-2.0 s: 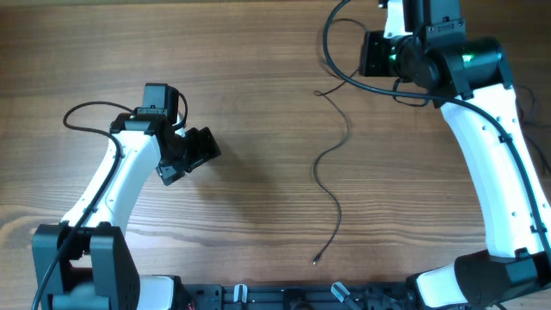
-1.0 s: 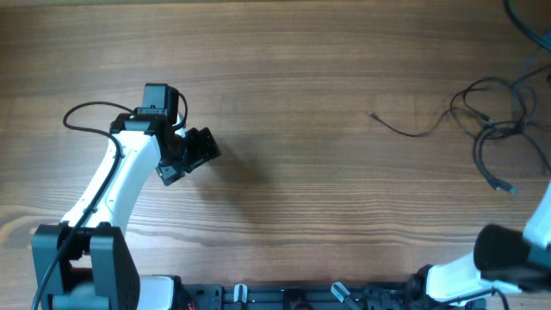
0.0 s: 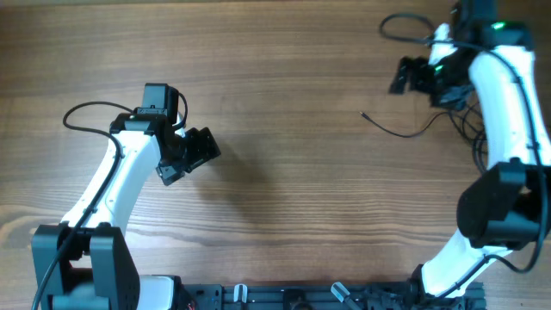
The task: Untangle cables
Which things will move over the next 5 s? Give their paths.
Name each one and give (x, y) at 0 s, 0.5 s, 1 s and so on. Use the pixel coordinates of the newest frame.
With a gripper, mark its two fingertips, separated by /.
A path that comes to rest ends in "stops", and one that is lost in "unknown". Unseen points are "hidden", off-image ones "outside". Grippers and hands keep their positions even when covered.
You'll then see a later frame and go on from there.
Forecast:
thin black cable: (469, 116) (469, 116) (469, 116) (470, 117) (475, 120) (480, 125) (477, 129) stops
robot's left gripper: (185, 173)/(217, 154) (185, 173)/(217, 154) (185, 173)/(217, 155) (185, 174)/(217, 155) (185, 174)/(217, 156) (185, 175)/(217, 156) (185, 175)/(217, 156) (213, 143)/(251, 136) (178, 168)/(219, 157) (164, 172)/(207, 162) (160, 173)/(204, 165)
robot's right gripper: (391, 91)/(430, 103) (348, 113)/(377, 101) (349, 124)/(372, 110) (353, 129)/(366, 121) (375, 130)/(375, 130) (526, 127)/(535, 133) (469, 92)/(498, 120) (378, 110)/(417, 116) (355, 128)/(397, 127) (377, 152)/(422, 150) (374, 155)/(419, 155)

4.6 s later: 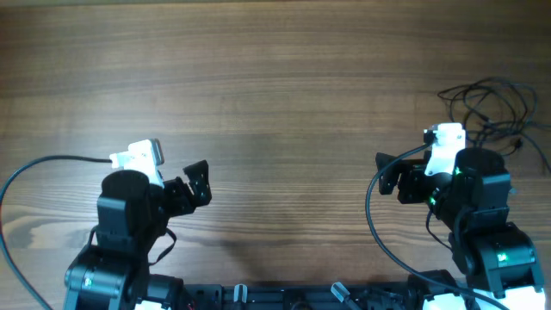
robot's left gripper: (161, 172)/(204, 163) (160, 173)/(204, 165) (160, 174)/(204, 165) (160, 174)/(204, 165) (160, 174)/(204, 165) (160, 174)/(204, 165) (160, 174)/(204, 165) (160, 174)/(204, 165) (166, 174)/(204, 169) (147, 158)/(190, 158) (149, 164)/(194, 165)
robot's right gripper: (379, 156)/(424, 154) (372, 156)/(415, 156) (388, 163)/(436, 159) (409, 159)/(461, 153) (415, 150)/(467, 145) (395, 159)/(443, 156) stops

